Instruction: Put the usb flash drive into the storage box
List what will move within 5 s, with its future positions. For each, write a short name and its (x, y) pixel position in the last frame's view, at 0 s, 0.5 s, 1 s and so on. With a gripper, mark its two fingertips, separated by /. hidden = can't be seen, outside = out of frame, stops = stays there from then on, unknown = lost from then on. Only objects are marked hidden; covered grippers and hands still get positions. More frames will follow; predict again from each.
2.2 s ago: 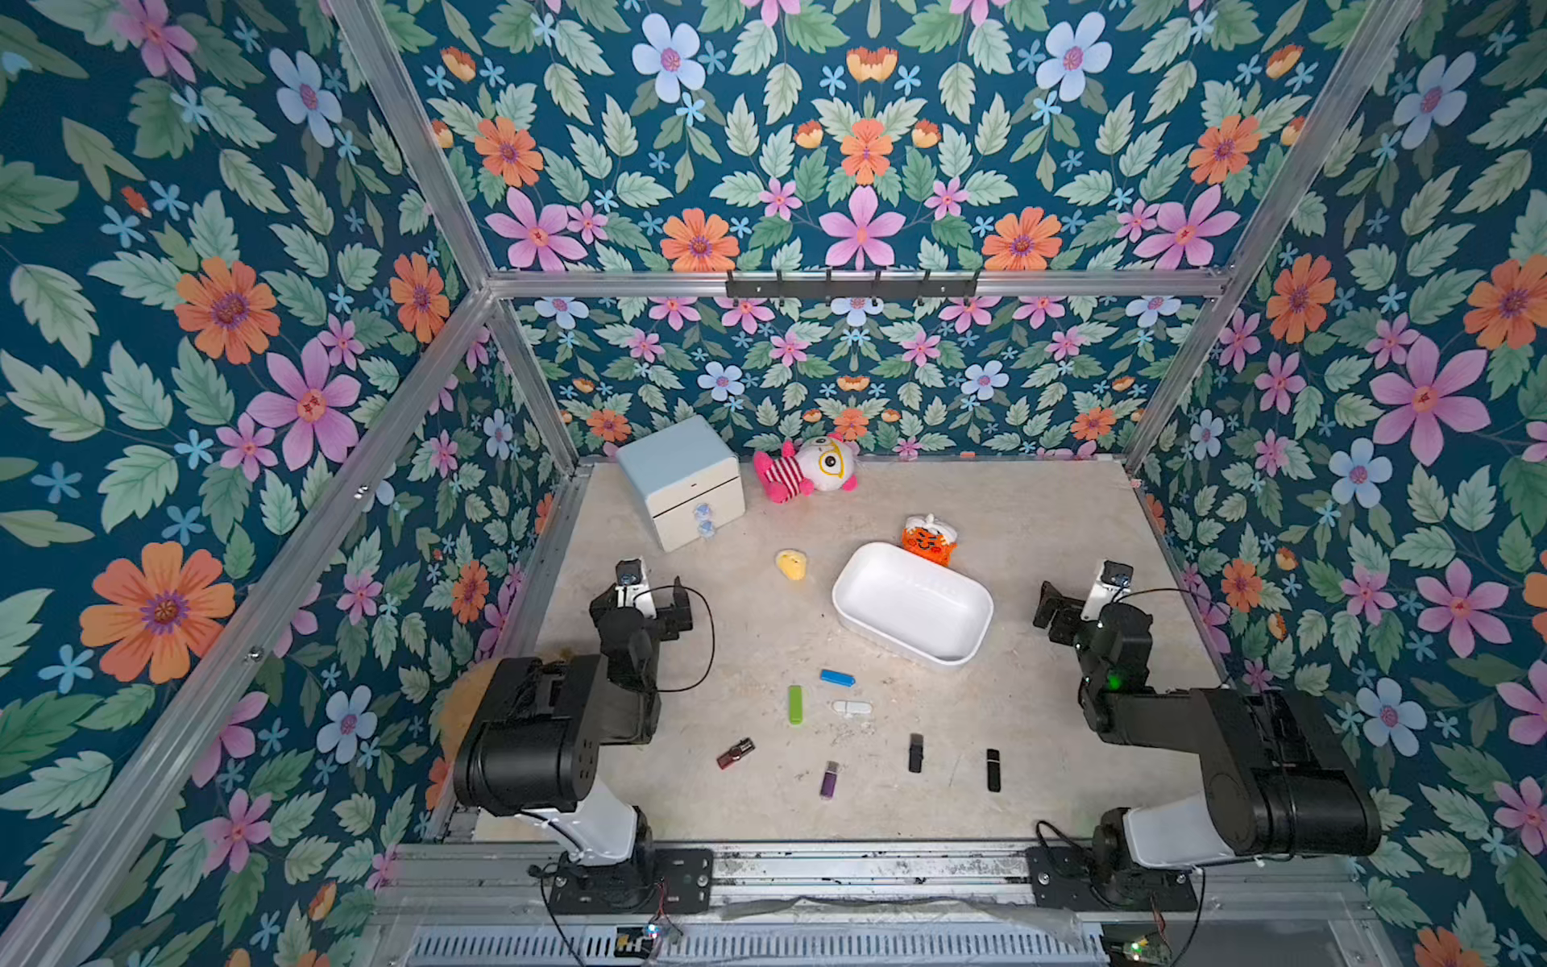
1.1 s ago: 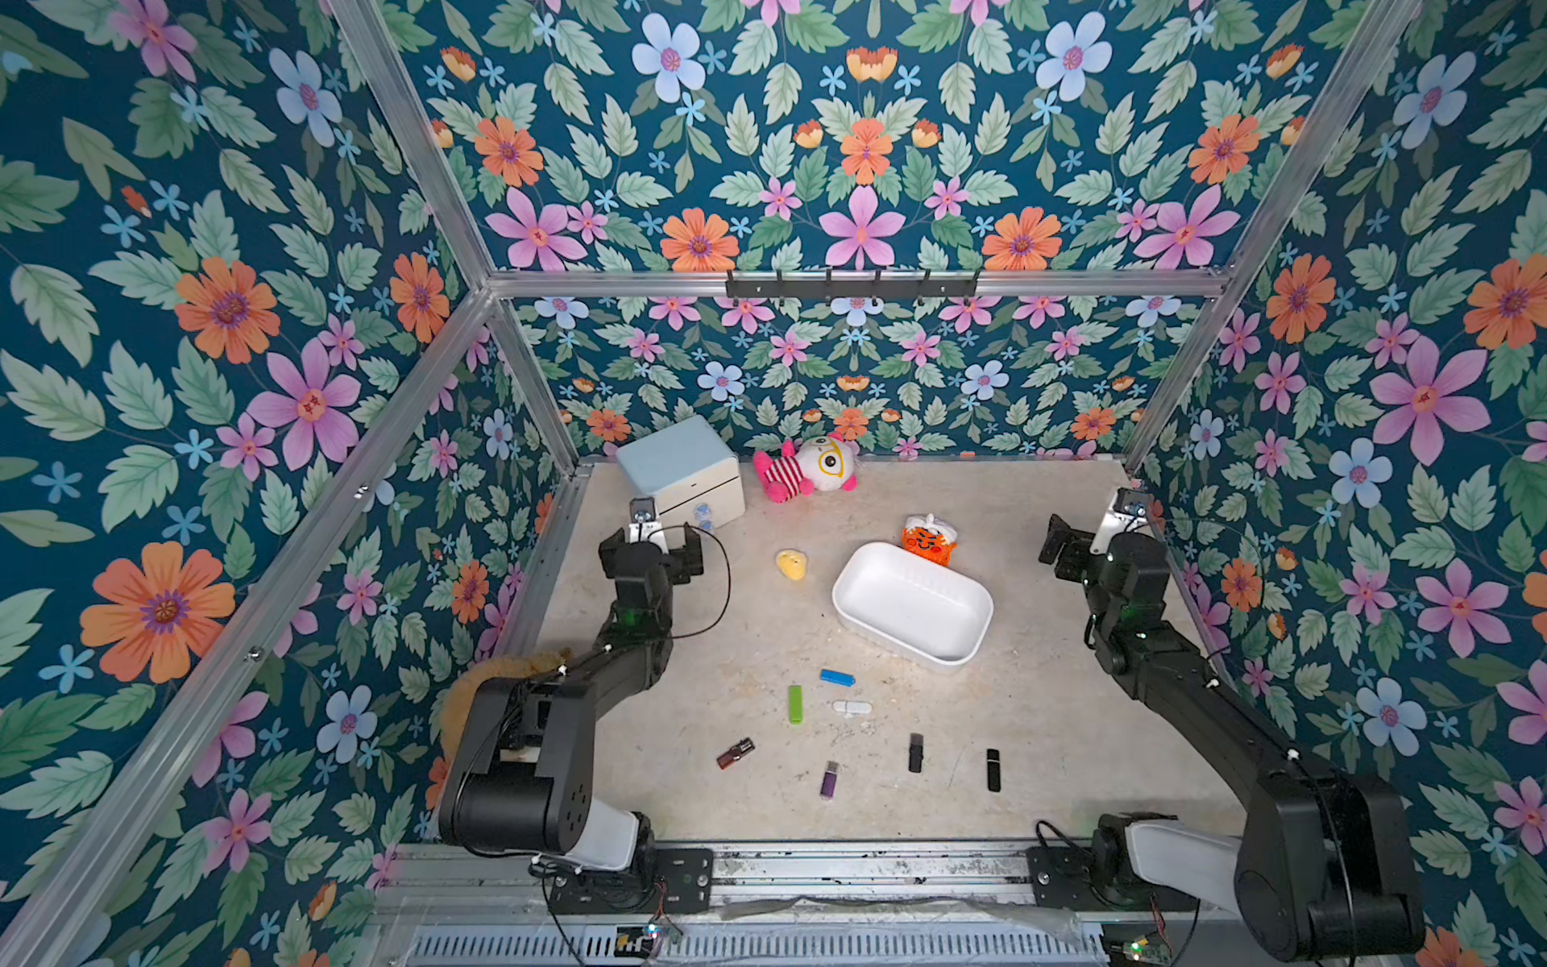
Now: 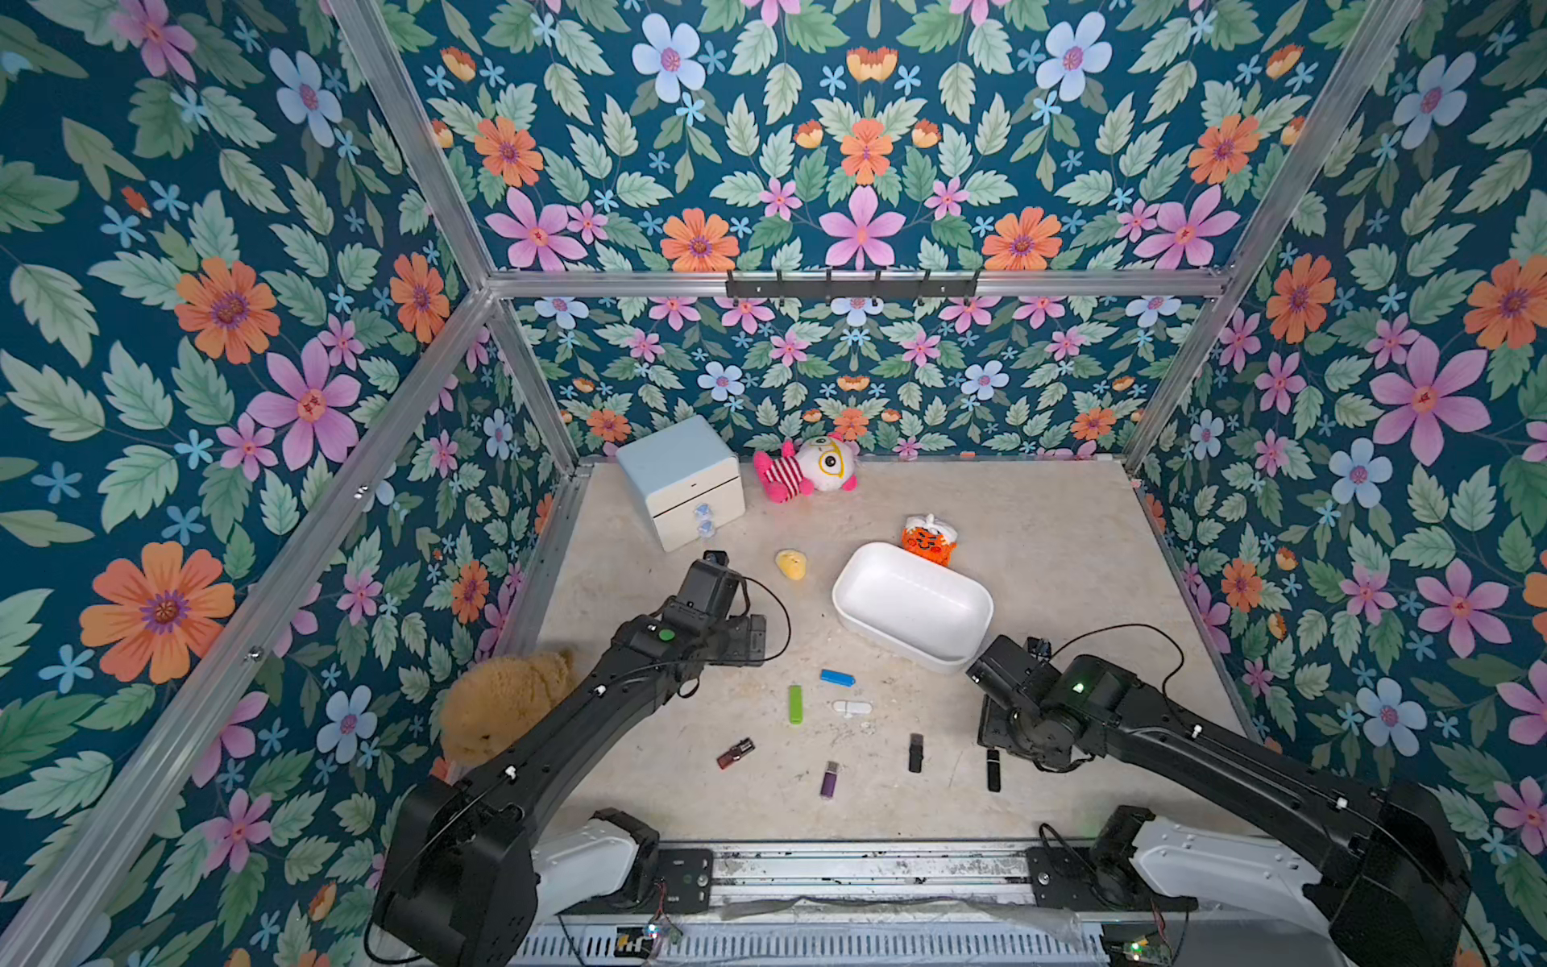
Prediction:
black usb flash drive: (993, 769) (993, 769) (993, 769) (993, 769) (993, 749) (1003, 740) (1014, 731) (994, 677) (977, 633) (964, 629) (952, 626)
robot's left gripper: (696, 631)/(756, 634) (705, 649)/(765, 652) (708, 667)/(768, 669) (714, 689)/(773, 690) (739, 699)/(796, 701) (758, 702)/(805, 707) (774, 702)/(803, 706) (785, 703)/(793, 704) (786, 686)/(796, 687) (764, 650)/(775, 650) (760, 645)/(771, 645)
robot's right gripper: (985, 732)/(1028, 745) (976, 760)/(1012, 771) (976, 768)/(1006, 776) (994, 775)/(997, 776) (987, 748)/(996, 750) (1008, 729)/(1017, 732) (1013, 730)/(1022, 733) (1004, 684)/(1013, 686) (968, 618)/(977, 620) (944, 616)/(952, 617) (943, 626)/(951, 626)

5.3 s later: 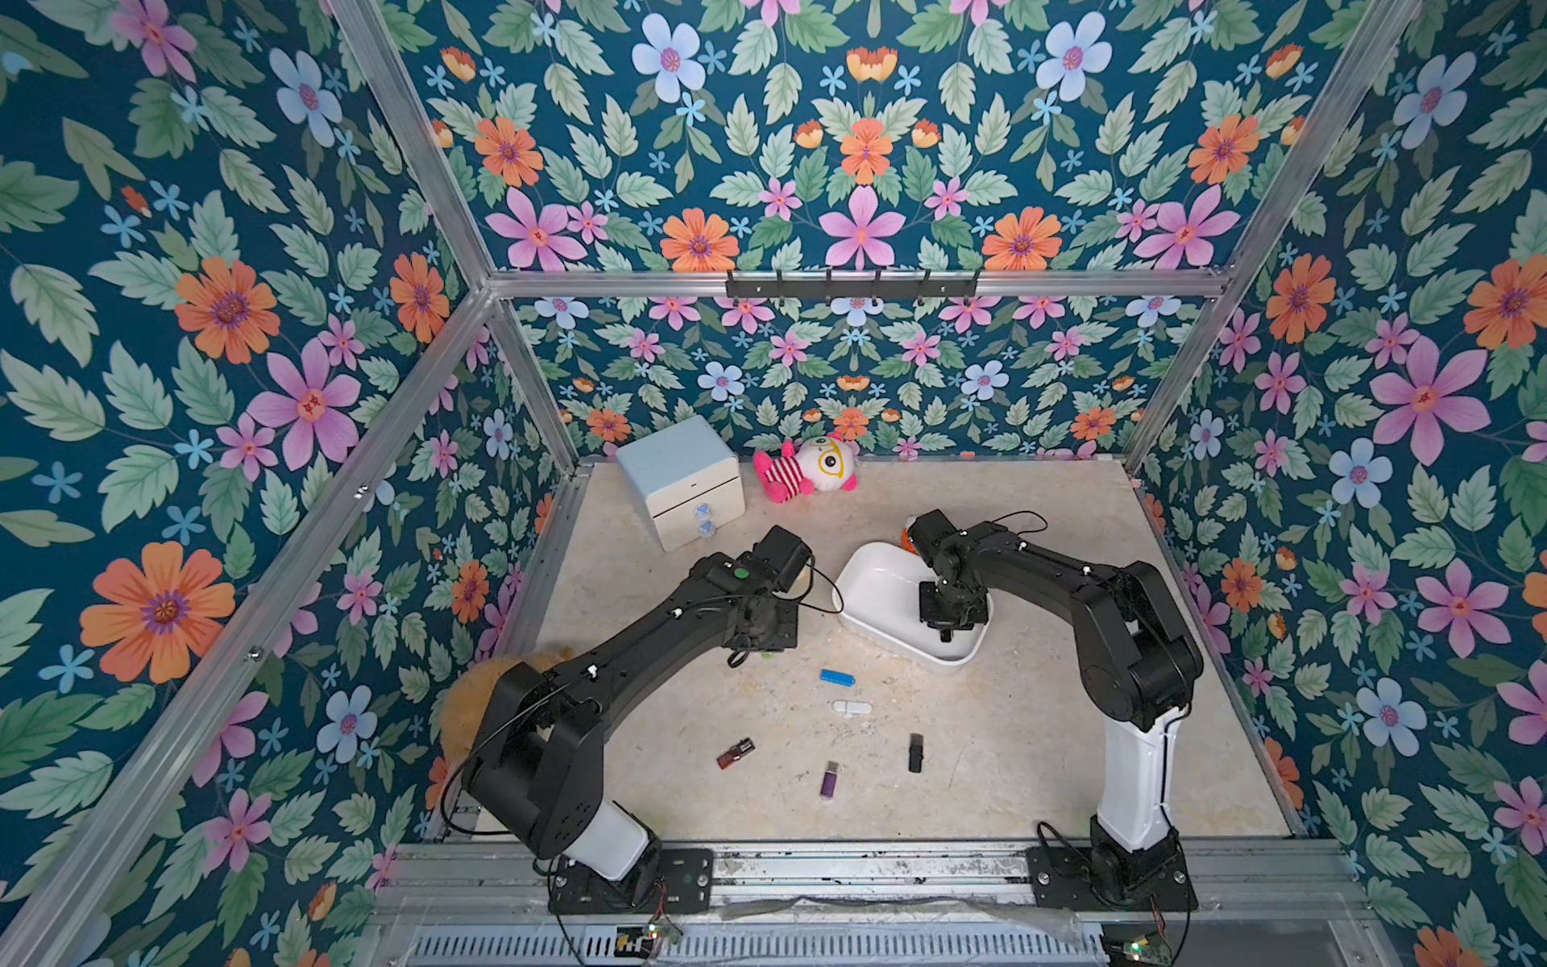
green usb flash drive: hidden hidden (844, 571) (861, 571) (865, 595) stops
robot's left gripper: (764, 637)/(775, 637) (777, 613)/(787, 613) (823, 569)/(833, 570) (858, 566)/(867, 568) (864, 590)/(872, 592) (863, 596)/(872, 599) (868, 601)/(877, 603) (871, 563)/(902, 571) (811, 569)/(856, 579) (776, 611)/(822, 618) (750, 648)/(797, 651)
robot's right gripper: (941, 625)/(953, 625) (939, 598)/(960, 600) (1008, 567)/(1035, 574) (1031, 616)/(1059, 625) (1033, 645)/(1062, 656) (1030, 656)/(1059, 668) (1031, 659)/(1060, 671) (1022, 663)/(1053, 674) (960, 697)/(1004, 703) (920, 727)/(964, 726) (905, 740)/(944, 738)

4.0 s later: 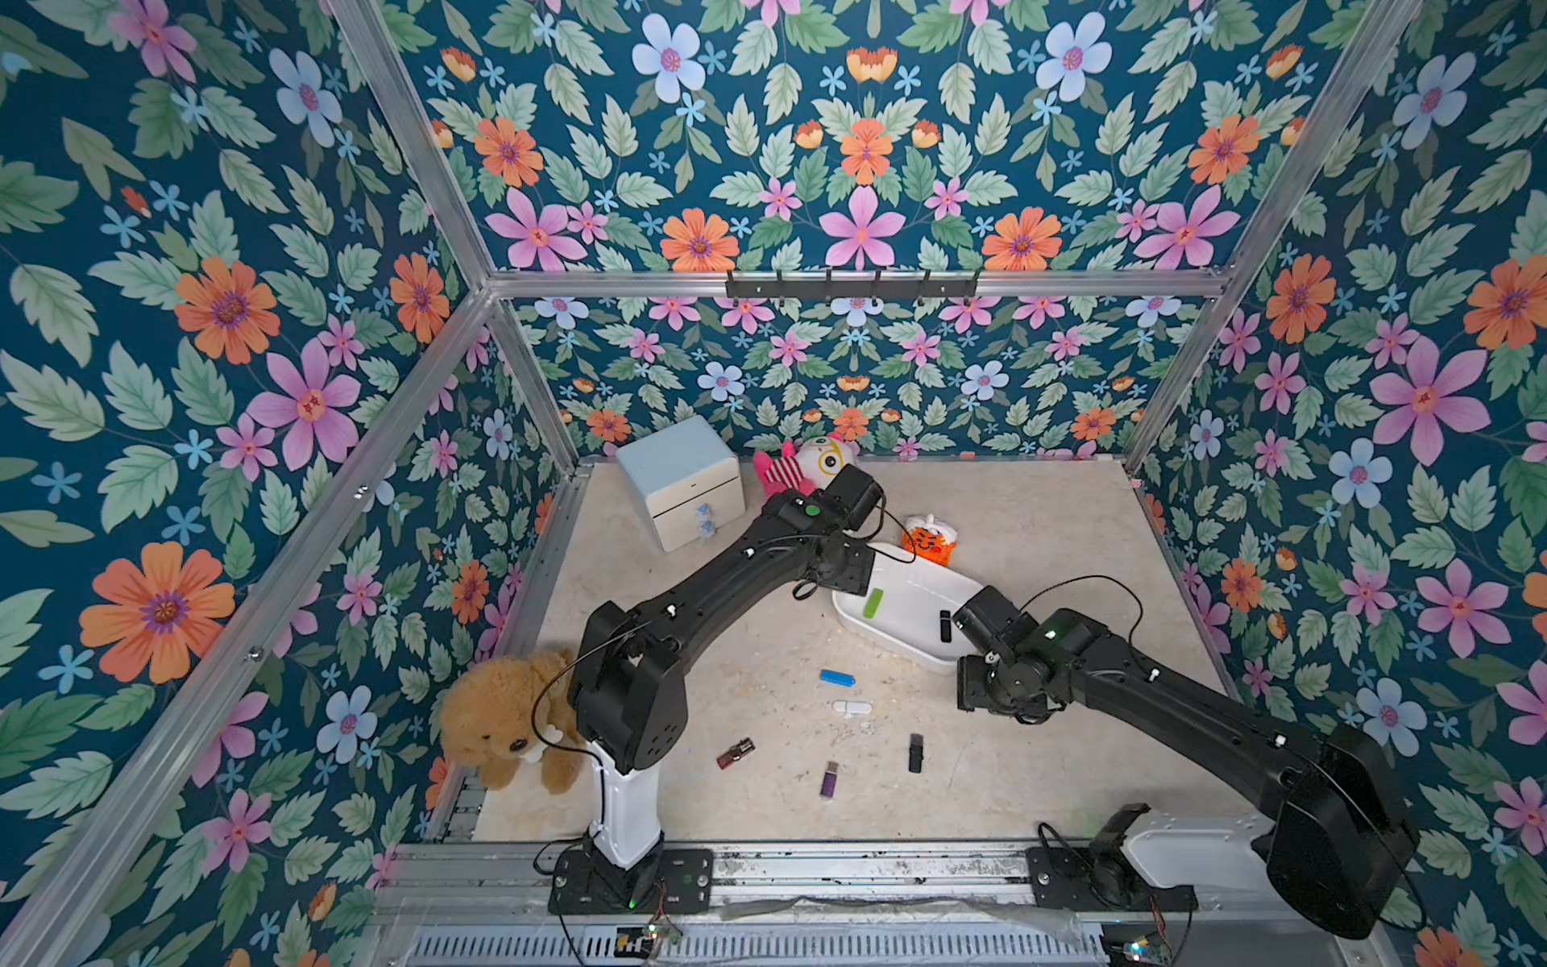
robot's left gripper: (811, 568)/(857, 579) (777, 611)/(822, 618) (750, 648)/(797, 651) (742, 662)/(789, 663) (729, 697)/(775, 695) (721, 727)/(767, 722) (714, 753)/(760, 746) (713, 764)/(758, 756) (714, 767)/(750, 762) (721, 768)/(749, 764) (729, 767)/(736, 766)
robot's right gripper: (961, 697)/(1004, 702) (921, 727)/(964, 726) (905, 740)/(944, 738) (908, 756)/(942, 753) (913, 757)/(932, 755) (922, 757)/(928, 756) stops

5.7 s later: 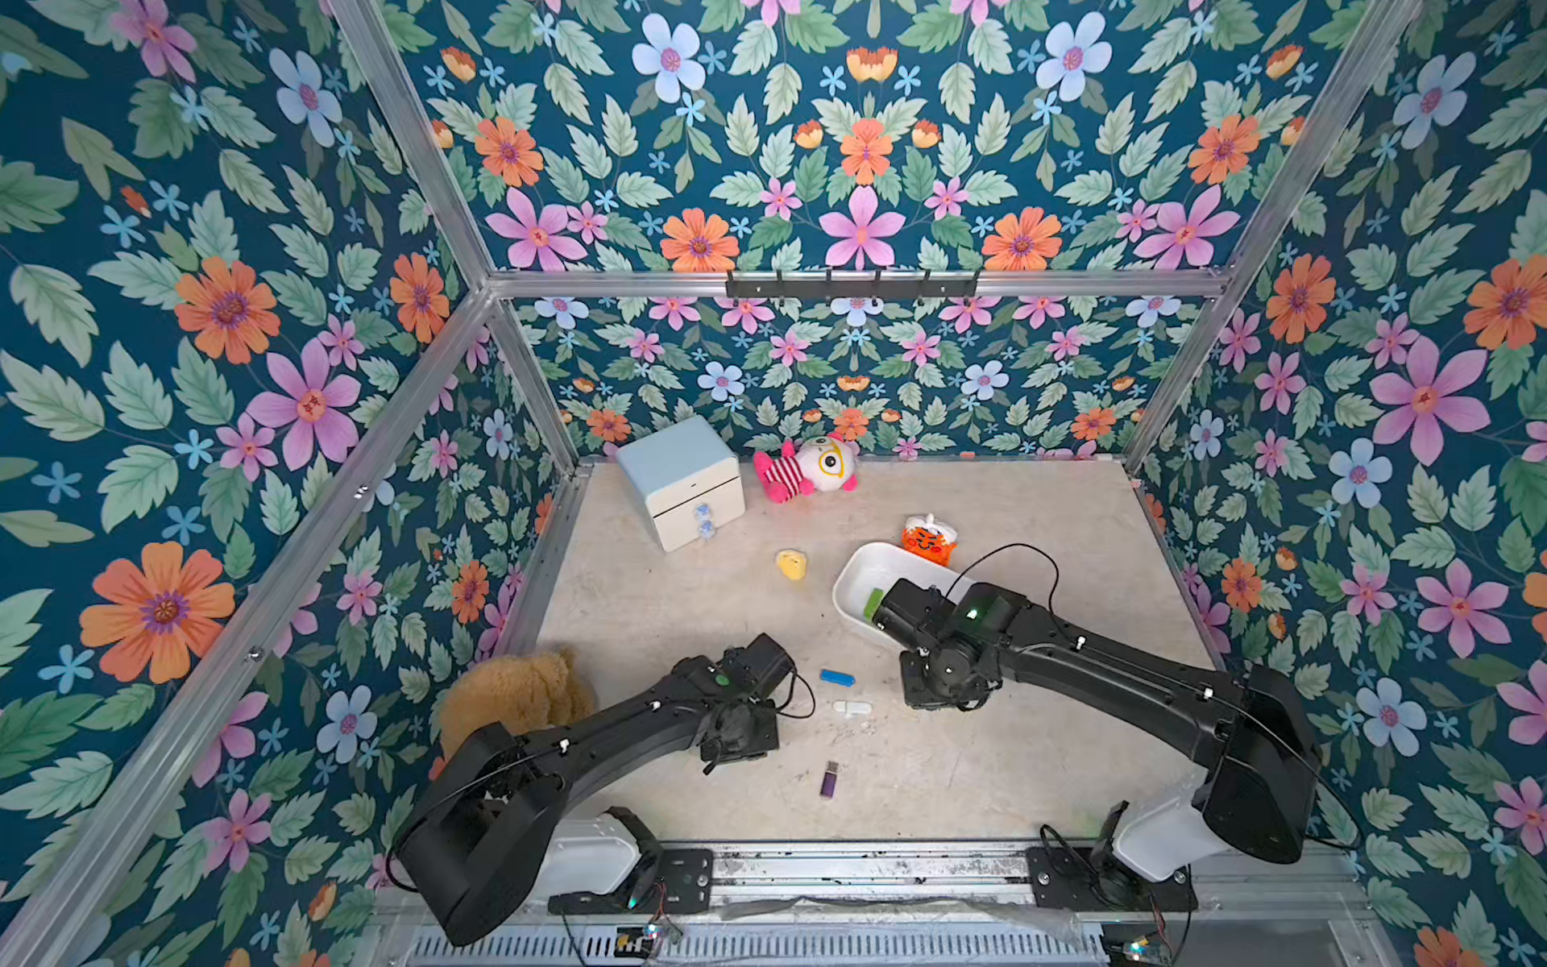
robot's left gripper: (748, 747)/(757, 745) (748, 744)/(757, 743) (744, 747)/(753, 746) (744, 746)/(753, 745) (743, 747)/(753, 745) (754, 717)/(763, 716) (757, 696)/(766, 695) (758, 686)/(767, 686) (779, 649)/(788, 648) (778, 650)/(787, 650) (810, 603)/(818, 603)
robot's right gripper: (926, 694)/(935, 693) (931, 629)/(940, 628) (925, 612)/(933, 611) (930, 613)/(938, 612) (928, 614)/(939, 612) (925, 599)/(939, 597) (926, 605)/(936, 604) (926, 604)/(943, 602) (937, 604)/(938, 604) (935, 608)/(936, 607) (957, 597)/(957, 597)

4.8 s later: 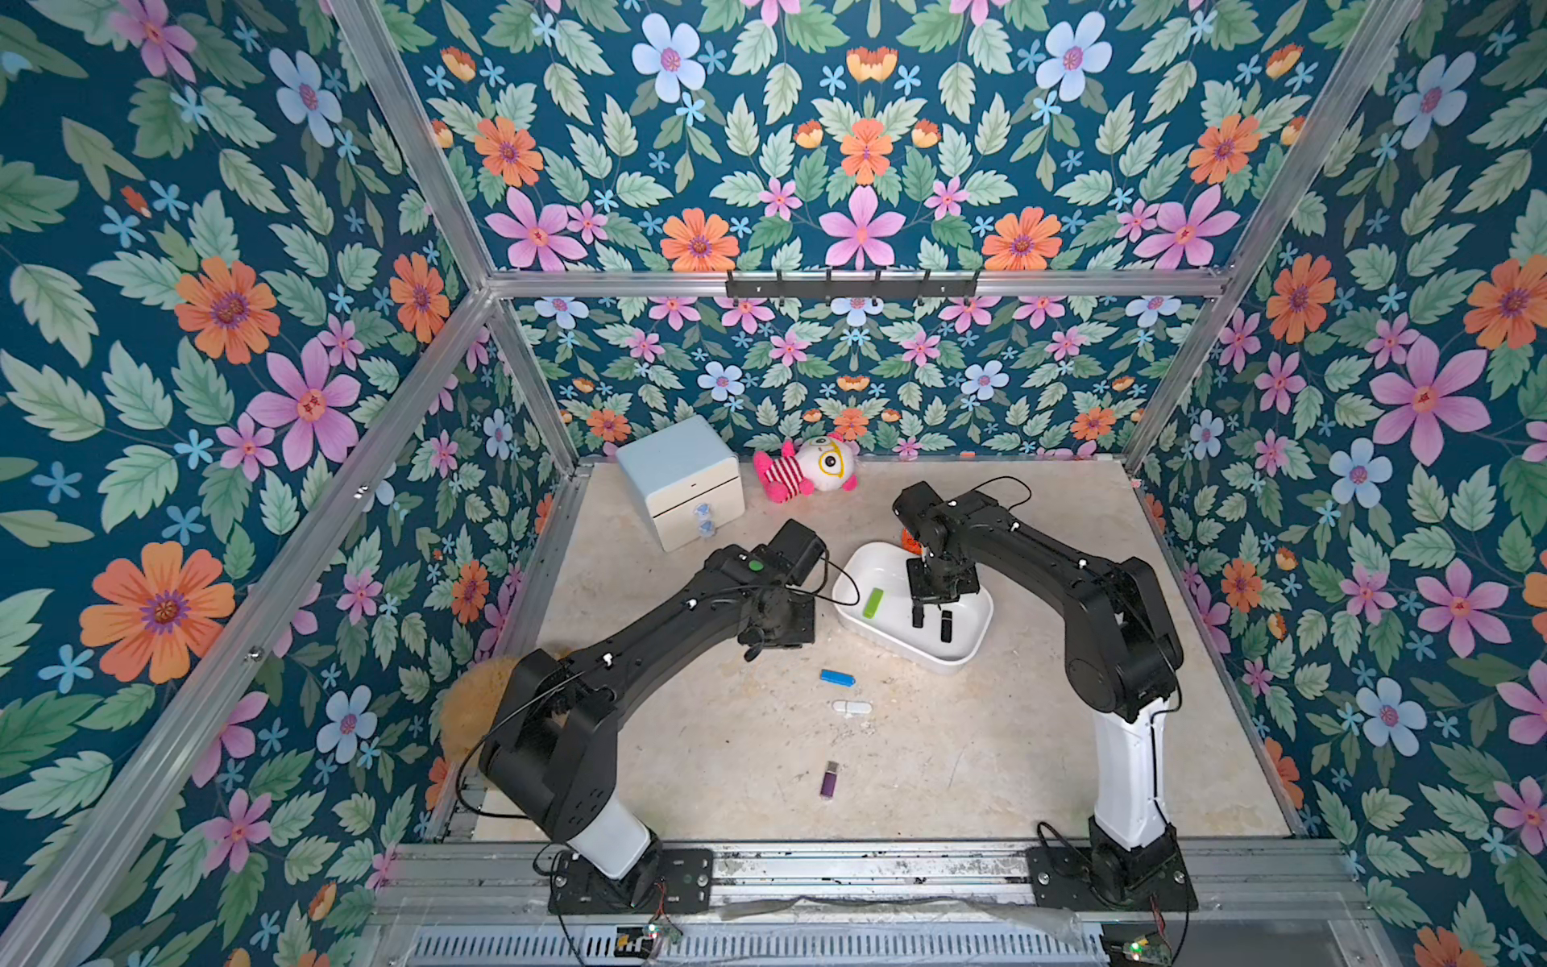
robot's left gripper: (787, 636)/(795, 636) (841, 575)/(849, 576) (870, 571)/(878, 572) (855, 588)/(863, 589) (841, 596)/(849, 597) (844, 594)/(852, 595) (845, 600)/(854, 601) (842, 602)/(850, 603) (841, 603)/(857, 607) (857, 559)/(877, 563) (783, 575)/(818, 577)
robot's right gripper: (938, 600)/(939, 599) (997, 628)/(997, 629) (1014, 658)/(1015, 658) (1009, 652)/(1010, 652) (1007, 654)/(1008, 655) (1008, 659)/(1009, 659) (1008, 660)/(1009, 661) (1009, 662)/(1009, 662) (1009, 662)/(1010, 663) (1011, 658)/(1012, 658) (941, 675)/(963, 672)

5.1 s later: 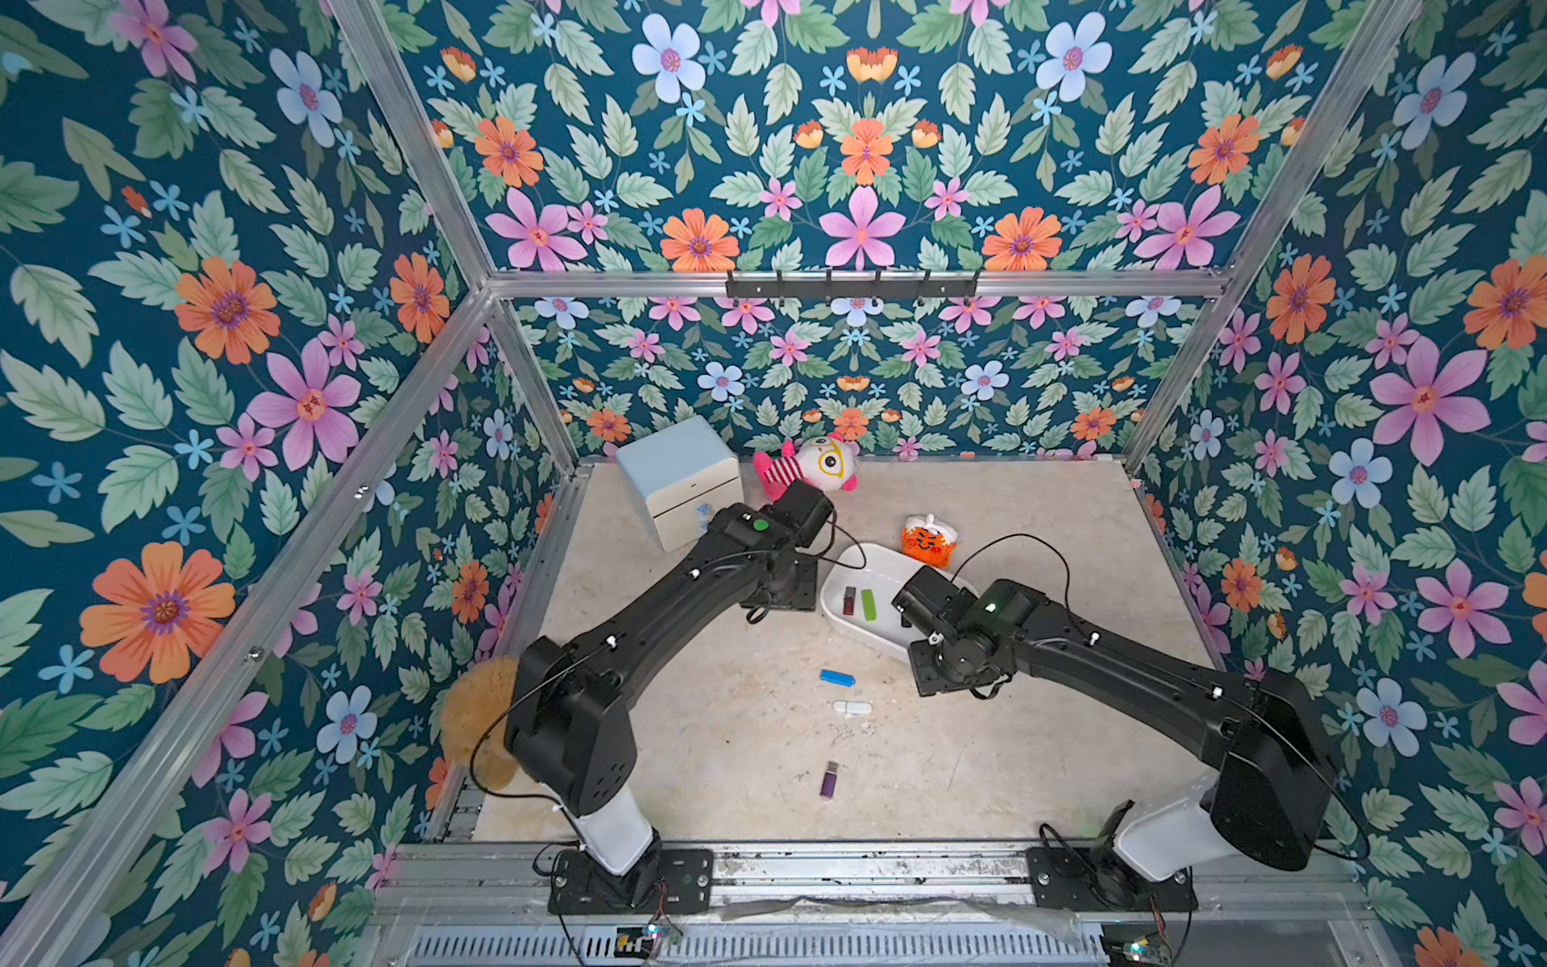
robot's left gripper: (769, 596)/(805, 598) (725, 650)/(766, 645) (708, 675)/(750, 668) (703, 682)/(746, 674) (704, 682)/(746, 674) (702, 684)/(744, 676) (702, 685)/(744, 678) (702, 686)/(744, 678) (700, 689)/(742, 681) (703, 712)/(745, 705) (729, 731)/(770, 726)
robot's right gripper: (920, 678)/(955, 672) (863, 690)/(902, 675) (843, 713)/(877, 694) (840, 714)/(869, 695) (851, 725)/(875, 708) (837, 713)/(865, 693) (846, 724)/(869, 705) (838, 717)/(861, 699) (843, 720)/(860, 706) (855, 715)/(857, 714) (857, 677)/(863, 673)

